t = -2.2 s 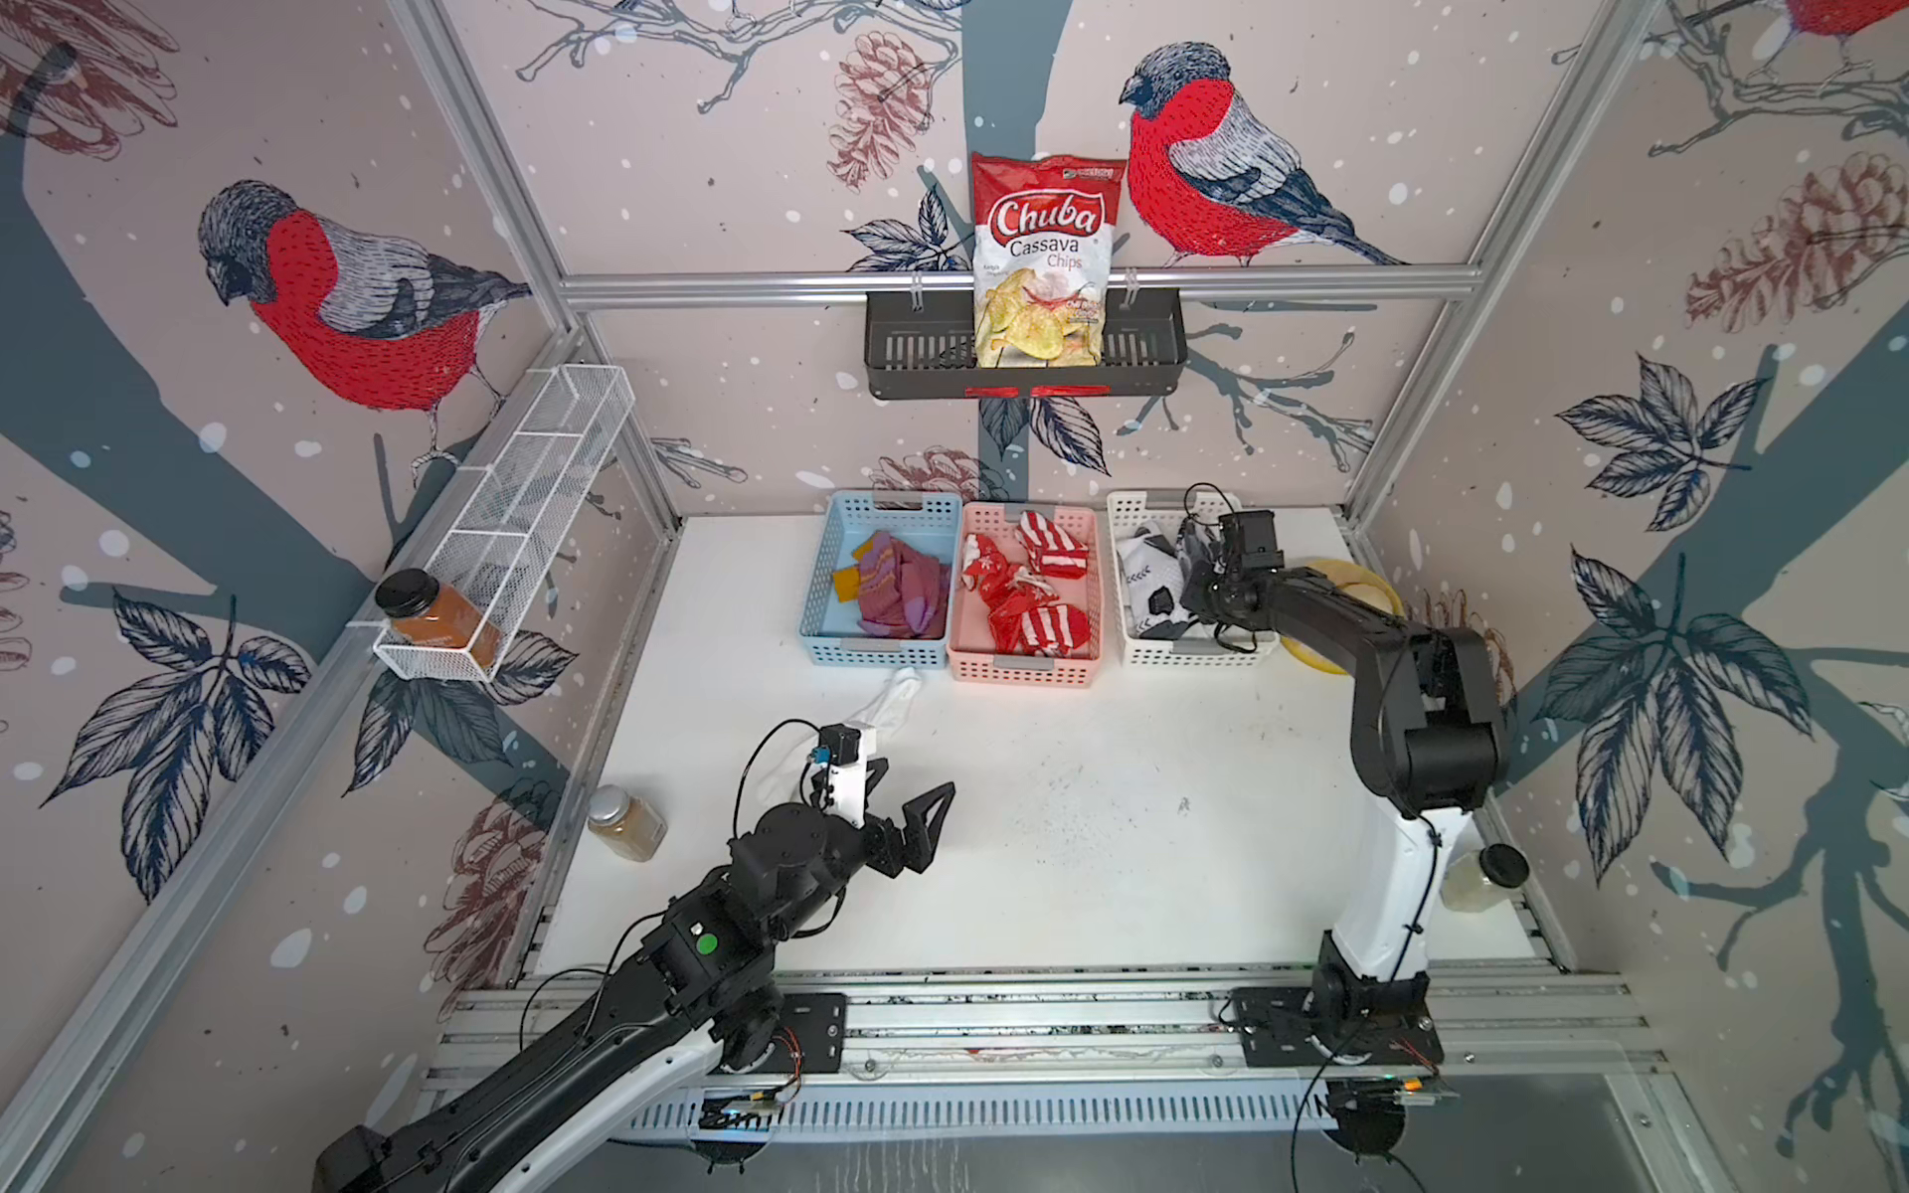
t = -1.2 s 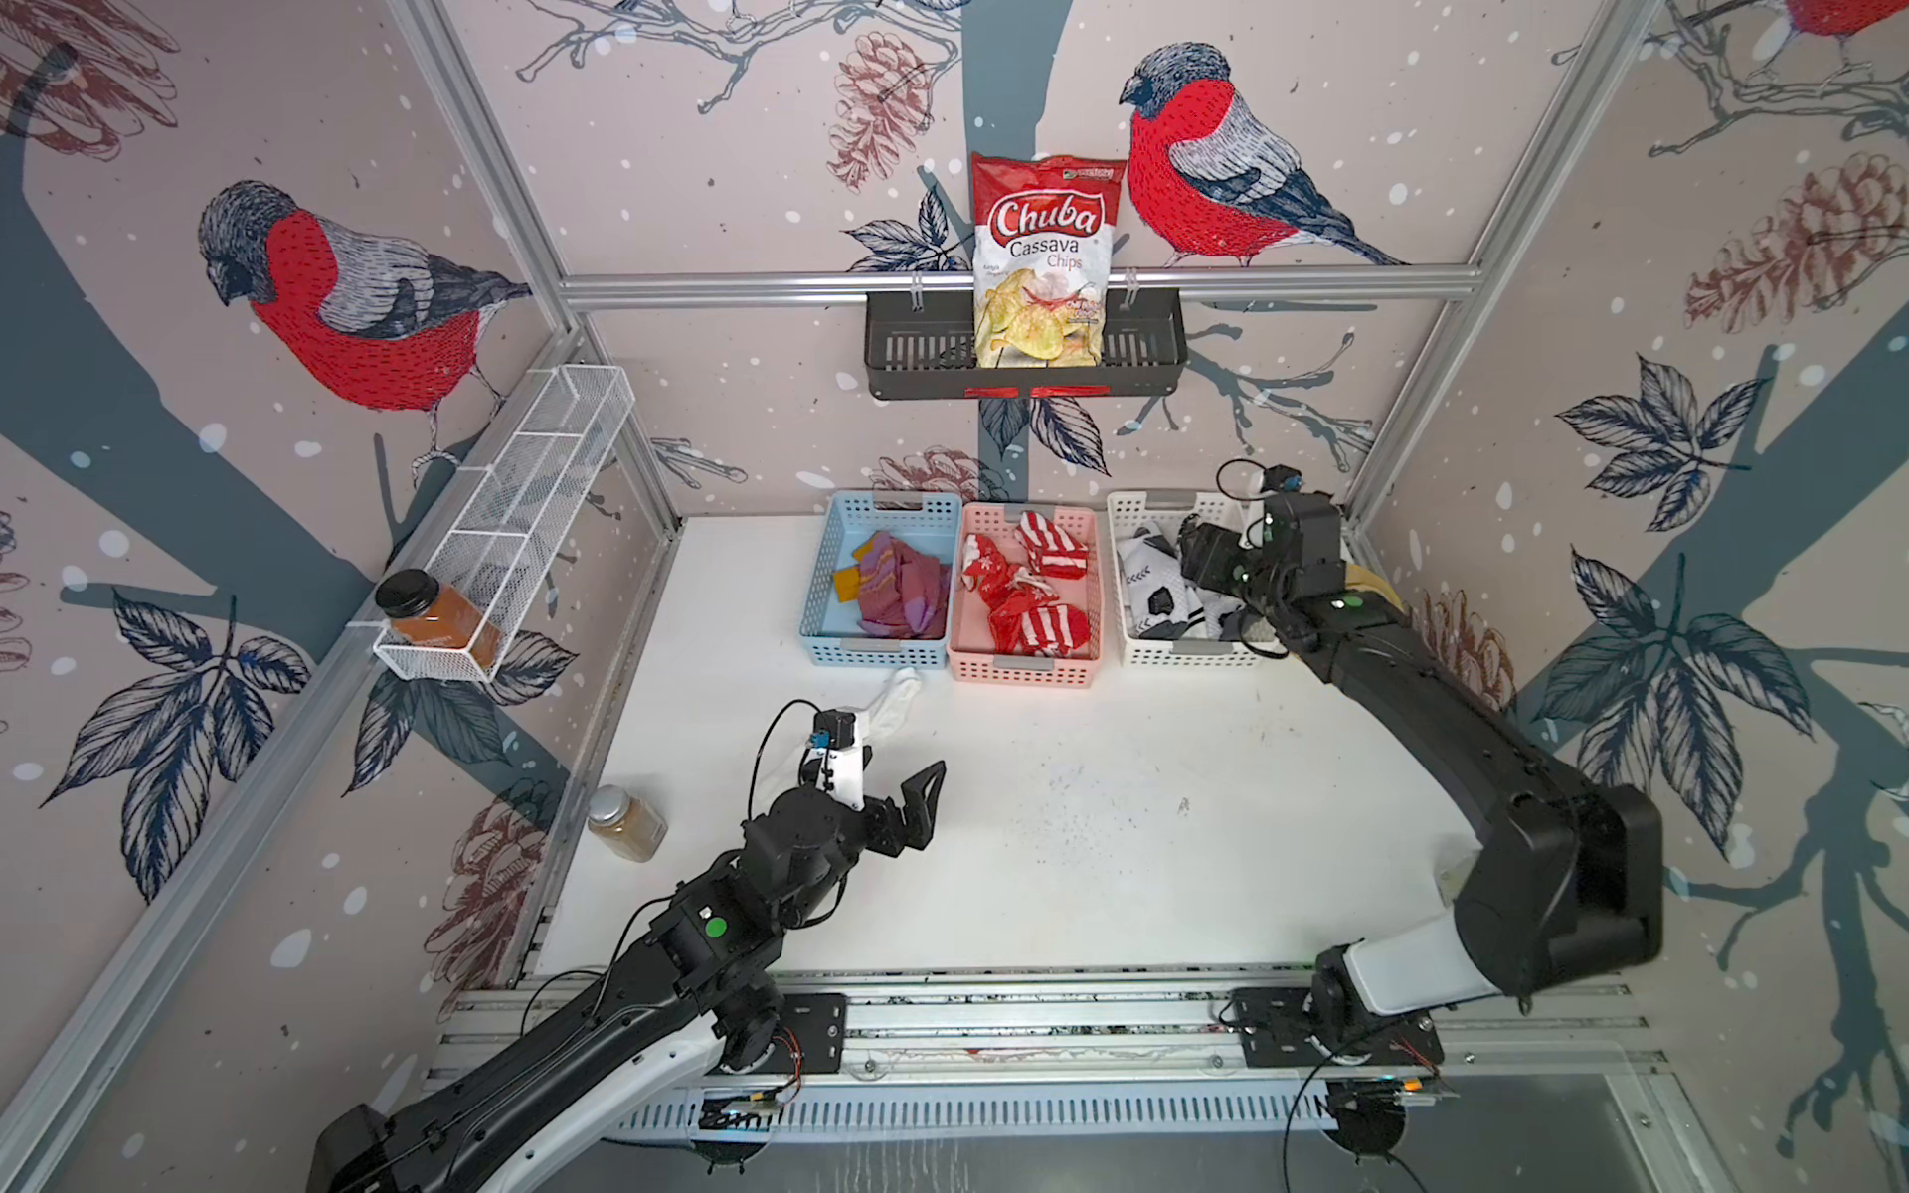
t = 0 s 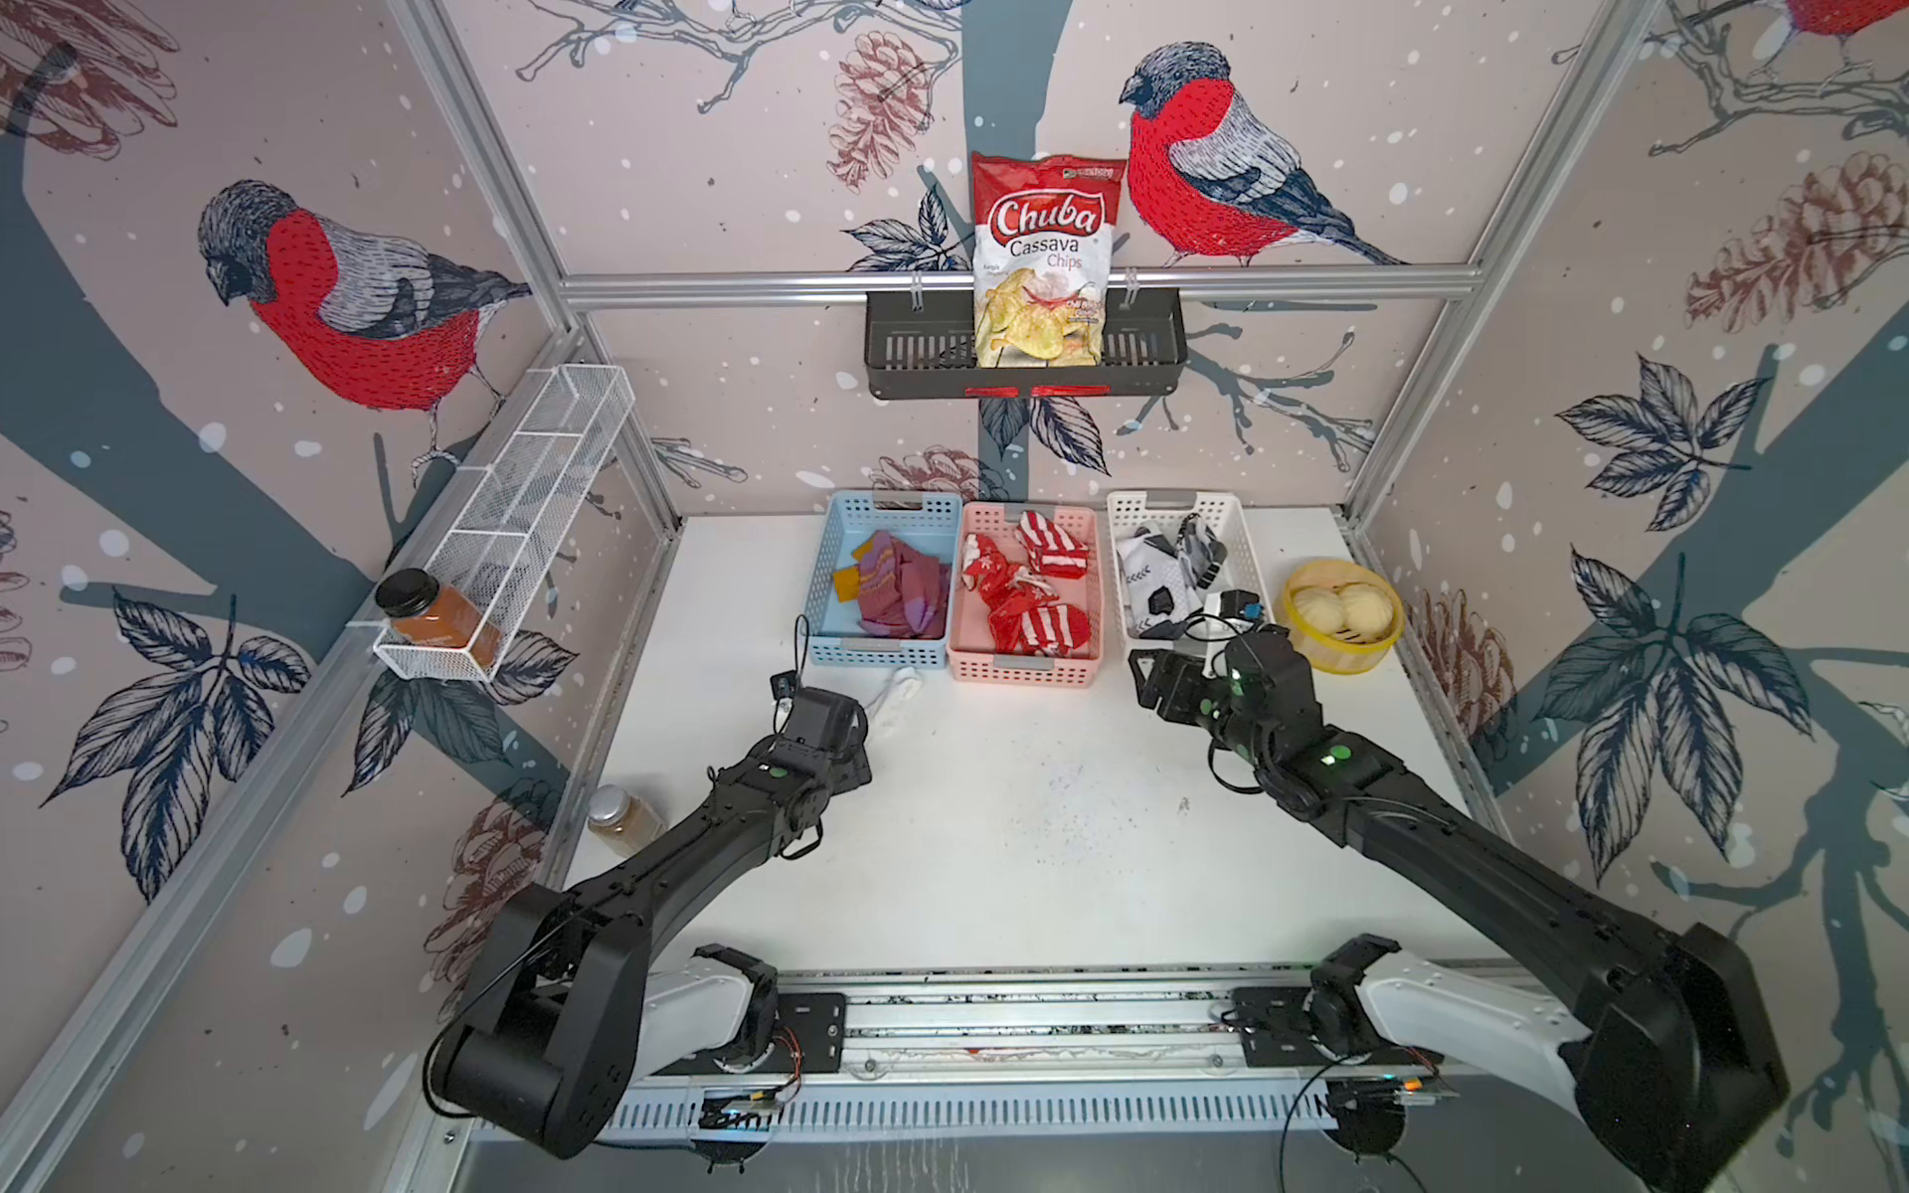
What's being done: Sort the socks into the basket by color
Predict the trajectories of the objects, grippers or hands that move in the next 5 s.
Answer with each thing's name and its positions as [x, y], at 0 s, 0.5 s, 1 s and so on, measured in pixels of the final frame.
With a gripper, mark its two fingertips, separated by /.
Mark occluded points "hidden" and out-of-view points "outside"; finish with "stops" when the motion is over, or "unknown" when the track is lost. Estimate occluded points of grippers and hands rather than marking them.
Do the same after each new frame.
white sock: [880, 704] [880, 704] [880, 704] hidden [995, 603] [1123, 561] [1176, 578] [1180, 591] stops
robot's left gripper: [782, 768]/[847, 749] [795, 767]/[849, 753] [826, 763]/[829, 763] [868, 708]/[870, 707] [995, 607]/[997, 607] [1126, 566]/[1128, 567] [1175, 579]/[1176, 579] [1155, 571]/[1179, 573] [1083, 585]/[1118, 591] [926, 682]/[971, 683] [864, 718]/[912, 713]
robot's right gripper: [1132, 656]/[1182, 666] [1134, 661]/[1184, 672] [1140, 663]/[1190, 675] [1168, 661]/[1220, 677] [1211, 659]/[1262, 680] [1219, 674]/[1269, 696] [1224, 679]/[1274, 702] [1223, 679]/[1275, 702] [1185, 695]/[1240, 713] [1097, 739]/[1146, 729] [1043, 789]/[1092, 758]

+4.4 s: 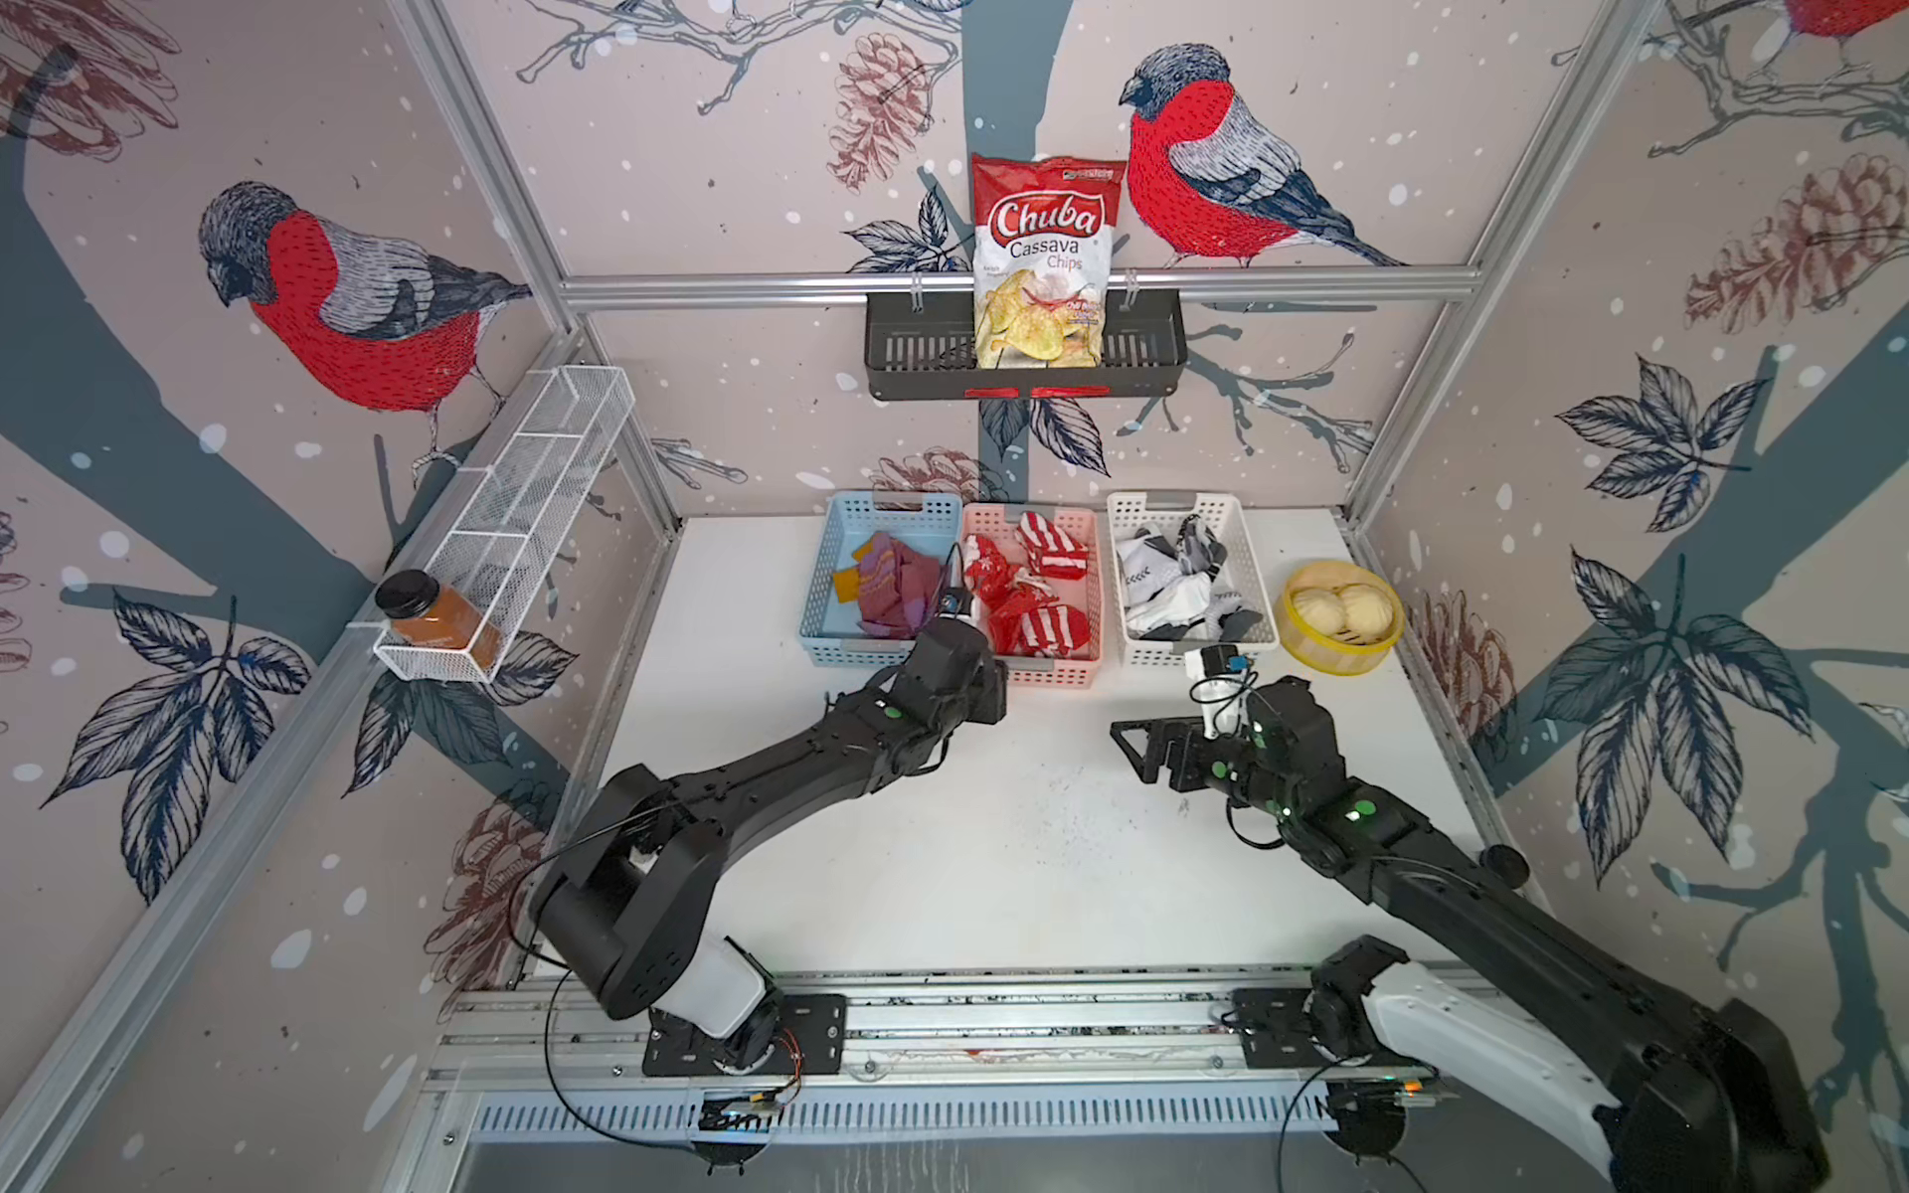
white sock: hidden hidden hidden hidden hidden hidden [1044, 617] [1137, 579] [1190, 570] [1199, 558] [1196, 582]
robot's left gripper: [960, 666]/[1004, 670] [870, 717]/[917, 712] [868, 699]/[911, 695] [875, 703]/[905, 701] [893, 707]/[895, 707] [933, 696]/[935, 696] [1010, 640]/[1012, 641] [1123, 579]/[1125, 580] [1185, 567]/[1187, 568] [1190, 552]/[1192, 553] [1166, 542]/[1194, 546]
robot's right gripper: [1113, 728]/[1164, 724] [1051, 779]/[1100, 752] [1036, 786]/[1088, 755] [1041, 776]/[1094, 746] [1050, 771]/[1104, 743] [1069, 755]/[1124, 731] [1107, 733]/[1163, 720] [1153, 717]/[1213, 714] [1182, 713]/[1244, 717] stops

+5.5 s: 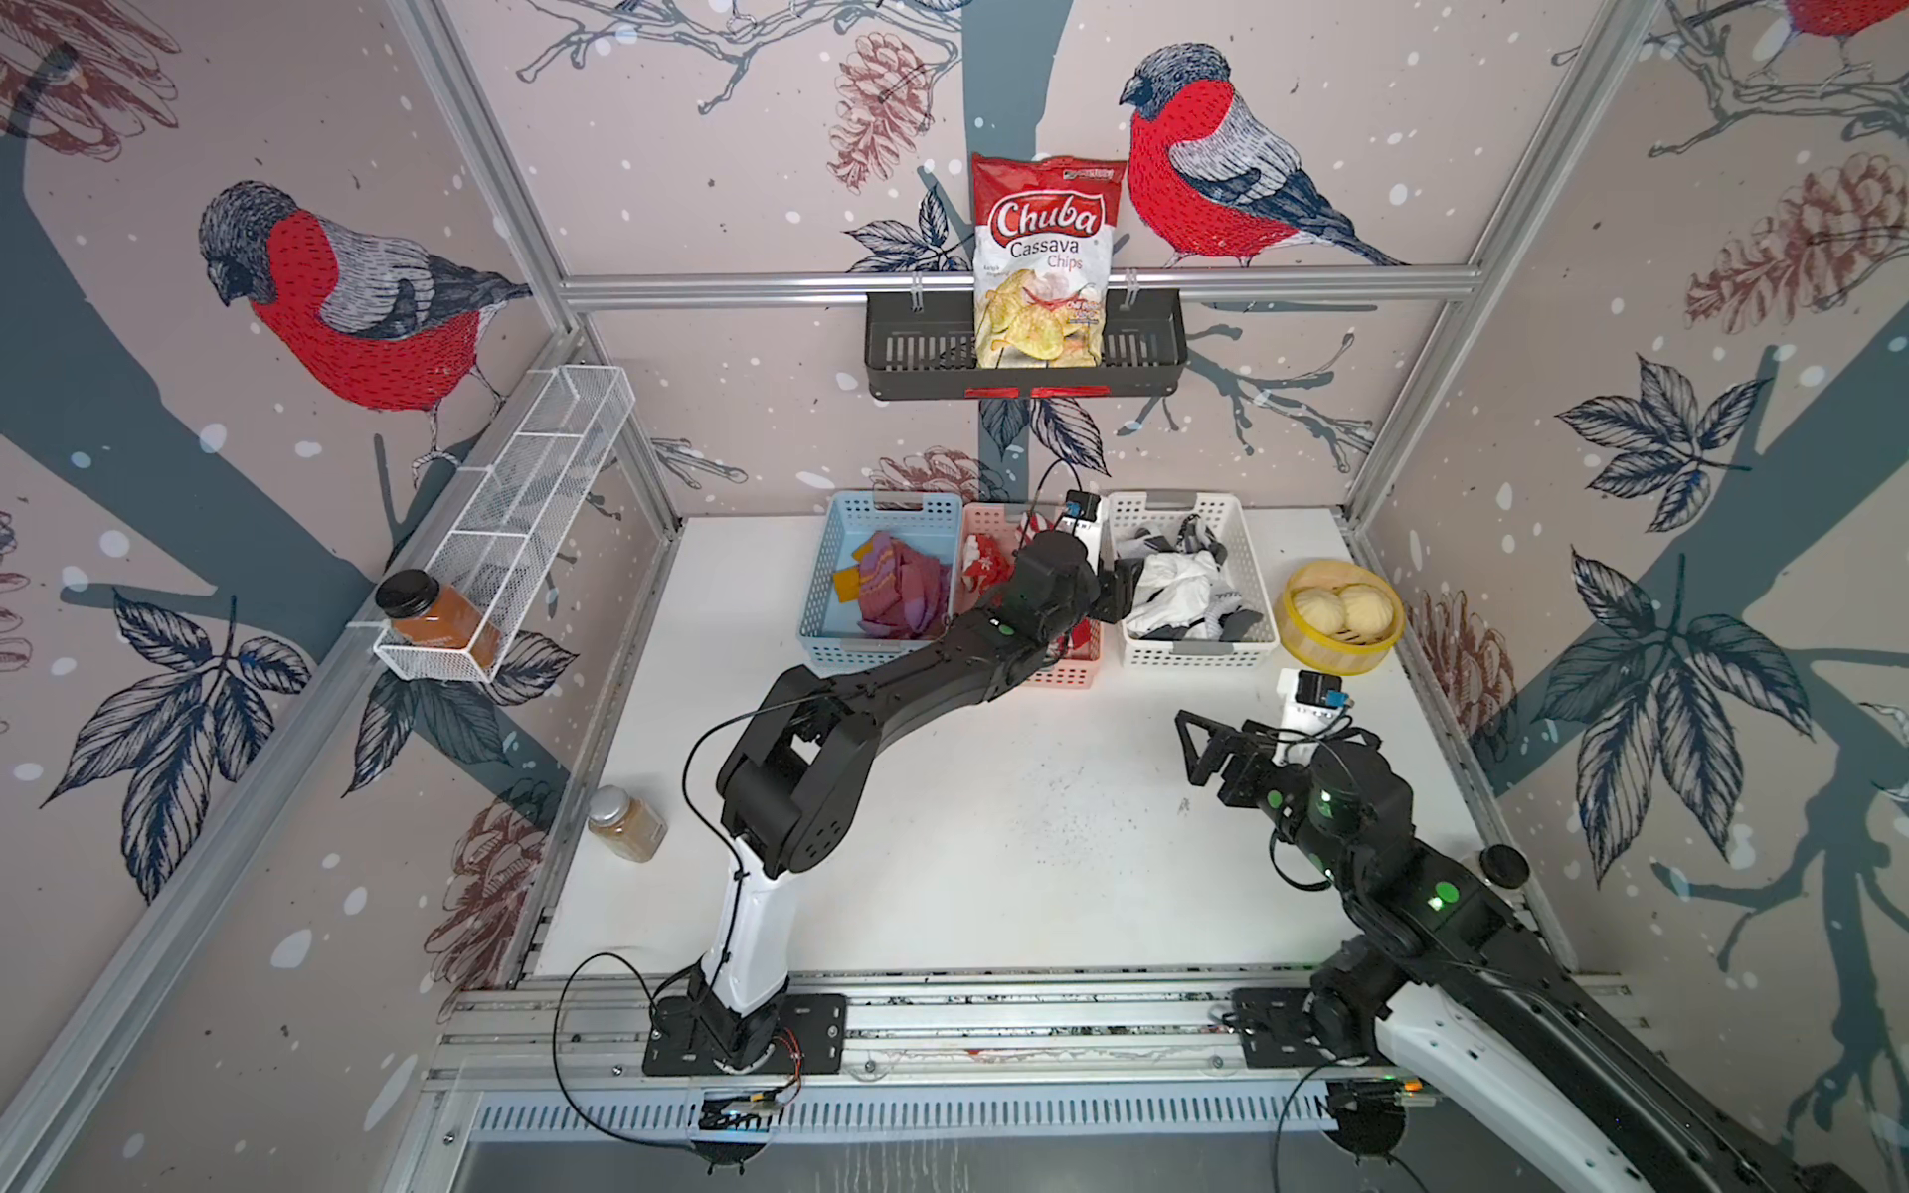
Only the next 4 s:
robot's left gripper: [1102, 553]/[1143, 563] [993, 576]/[1067, 596] [821, 621]/[904, 619] [708, 708]/[788, 687] [731, 690]/[807, 679] [736, 666]/[810, 661] stops
robot's right gripper: [1180, 715]/[1243, 724] [1177, 692]/[1242, 703] [1227, 644]/[1296, 675] [1296, 647]/[1365, 688] [1292, 651]/[1364, 680] [1282, 684]/[1356, 701] [1256, 660]/[1328, 668] stops

